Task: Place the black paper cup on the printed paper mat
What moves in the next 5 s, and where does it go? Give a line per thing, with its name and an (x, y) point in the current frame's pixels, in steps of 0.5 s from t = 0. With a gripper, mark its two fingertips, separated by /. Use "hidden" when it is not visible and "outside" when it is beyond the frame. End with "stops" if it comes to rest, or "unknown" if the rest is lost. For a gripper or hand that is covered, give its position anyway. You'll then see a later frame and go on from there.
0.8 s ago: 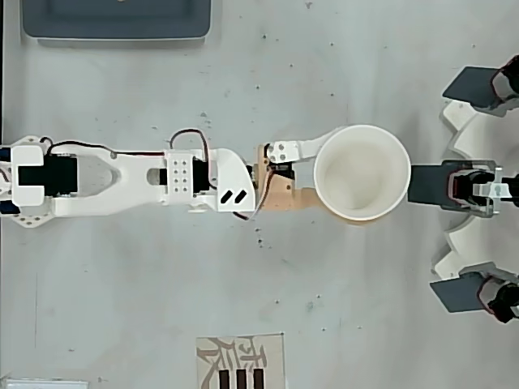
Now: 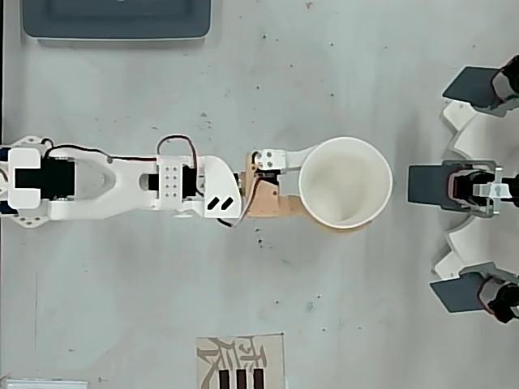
black paper cup with white interior: (345, 182) (314, 184) (283, 186) (253, 193) (226, 228) (212, 295) (206, 352) (210, 383) (218, 387) (227, 387) (236, 387)
gripper: (347, 191)/(347, 183) (328, 190)/(328, 183) (290, 192)/(290, 184) (257, 199)/(257, 192) (237, 230)/(238, 223) (217, 297)/(220, 291) (212, 349)/(216, 344) outside outside outside outside

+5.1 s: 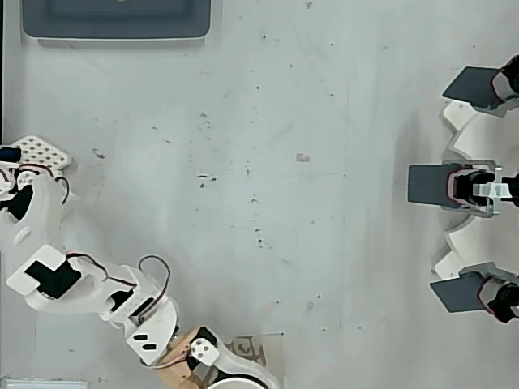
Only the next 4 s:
gripper: outside outside outside/(259, 367) outside/(227, 352) (170, 359)/(203, 323) (215, 285)/(228, 252) (256, 221)/(260, 188) (303, 217)/(305, 186) (333, 199)/(333, 172)

